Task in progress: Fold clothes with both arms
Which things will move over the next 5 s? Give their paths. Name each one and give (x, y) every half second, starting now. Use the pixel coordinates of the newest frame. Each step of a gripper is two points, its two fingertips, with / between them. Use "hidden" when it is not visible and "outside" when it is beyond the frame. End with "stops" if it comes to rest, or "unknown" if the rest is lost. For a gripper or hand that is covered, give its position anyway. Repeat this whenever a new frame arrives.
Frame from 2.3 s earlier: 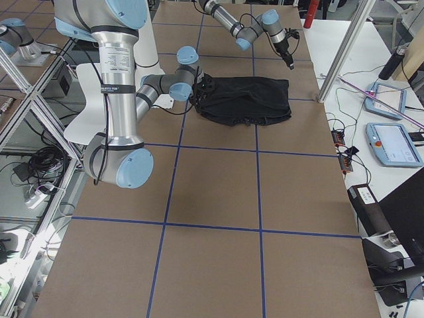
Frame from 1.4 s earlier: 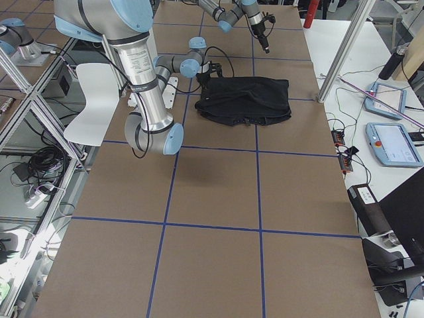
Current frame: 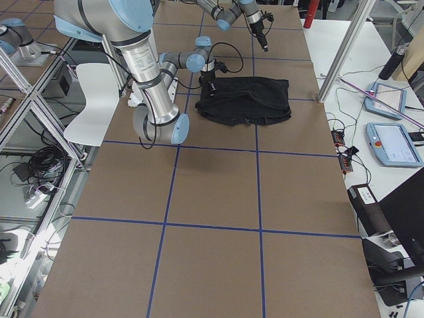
robot's left gripper: (264, 49)/(266, 52) (264, 49)/(266, 51) (263, 49)/(266, 51) (263, 48)/(266, 51) (263, 48)/(266, 51) (263, 48)/(266, 51) (263, 48)/(266, 51) (263, 48)/(266, 51) (263, 48)/(266, 51) (257, 48)/(261, 50) (230, 59)/(234, 58)
robot's right gripper: (211, 98)/(211, 98) (210, 97)/(210, 97) (204, 111)/(204, 111) (201, 105)/(201, 112) (210, 99)/(202, 109) (215, 106)/(203, 115) (214, 109)/(203, 118) (212, 113)/(206, 117) (210, 114)/(209, 114) (206, 113)/(206, 113) (202, 113)/(201, 113)

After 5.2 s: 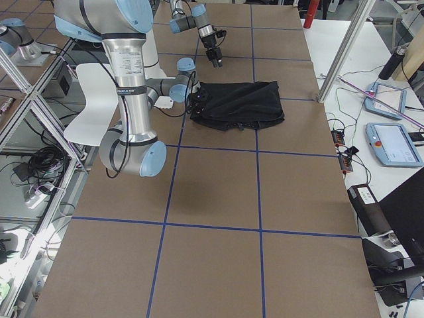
black garment: (238, 105) (238, 105) (238, 105) (238, 105) (238, 105) (239, 104) (240, 103) (242, 102) (250, 103) (257, 104) (260, 104)
robot's left gripper: (217, 67)/(221, 67) (202, 75)/(206, 75) (194, 80)/(198, 81) (192, 83)/(196, 84) (194, 83)/(194, 83) (194, 76)/(194, 76) (206, 62)/(206, 62) (226, 57)/(227, 57) (254, 59)/(254, 59) (278, 66)/(281, 66) (280, 65)/(289, 64)
robot's right gripper: (201, 114)/(201, 115) (200, 114)/(200, 114) (200, 113)/(200, 114) (200, 113)/(200, 114) (200, 114)/(200, 114) (200, 111)/(200, 112) (203, 110)/(202, 110) (216, 108)/(216, 108) (248, 106)/(248, 106) (283, 110)/(283, 110) (291, 104)/(286, 110)

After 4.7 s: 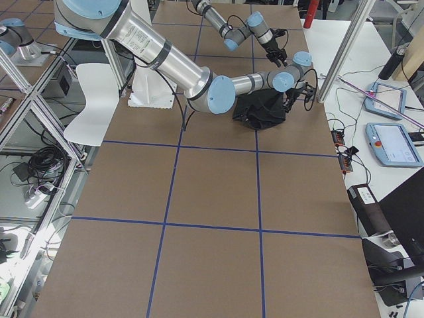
robot's left gripper: (280, 67)/(285, 66) (280, 64)/(289, 62) (273, 53)/(280, 53) (263, 46)/(269, 46) (257, 42)/(263, 42) stops
robot's right gripper: (288, 110)/(286, 112) (292, 97)/(285, 106) (262, 87)/(254, 97) (238, 90)/(234, 96) (239, 91)/(241, 95) (242, 93)/(245, 97) (242, 96)/(245, 99) (242, 94)/(245, 97) (243, 94)/(245, 97) (243, 96)/(245, 98) (246, 97)/(246, 97)

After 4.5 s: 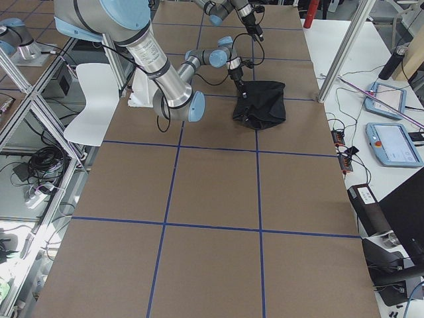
black garment: (260, 104) (260, 104) (262, 104) (263, 104) (265, 106) (267, 107) (269, 109) stops
robot's left gripper: (256, 41)/(262, 41) (256, 41)/(262, 41) (256, 41)/(262, 41) (256, 40)/(262, 40) (256, 38)/(262, 39) (256, 38)/(262, 38) (256, 38)/(262, 38) (255, 37)/(259, 38) (250, 30)/(249, 34) (252, 12)/(246, 18) outside/(242, 6)
robot's right gripper: (243, 97)/(245, 98) (246, 97)/(246, 97) (259, 93)/(259, 93) (277, 104)/(278, 104) (287, 118)/(287, 118) (290, 115)/(295, 117) (279, 107)/(290, 113) (265, 104)/(273, 113) (259, 118)/(262, 130) (255, 143)/(254, 158) (240, 171)/(239, 190)

